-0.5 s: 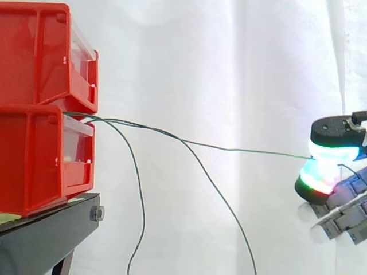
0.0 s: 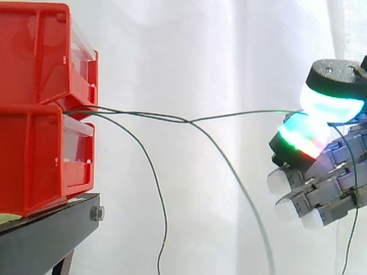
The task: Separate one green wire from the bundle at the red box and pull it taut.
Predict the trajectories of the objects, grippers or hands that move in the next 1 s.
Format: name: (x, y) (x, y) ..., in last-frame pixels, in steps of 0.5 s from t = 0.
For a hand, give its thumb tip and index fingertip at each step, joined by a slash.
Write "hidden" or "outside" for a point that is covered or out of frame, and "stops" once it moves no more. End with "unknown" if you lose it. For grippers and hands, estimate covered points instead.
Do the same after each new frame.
green wire: (236, 114) (227, 104) (226, 110)
five-fingered robot hand: (317, 115)/(311, 119) (327, 104)/(320, 109) (332, 112)/(324, 117)

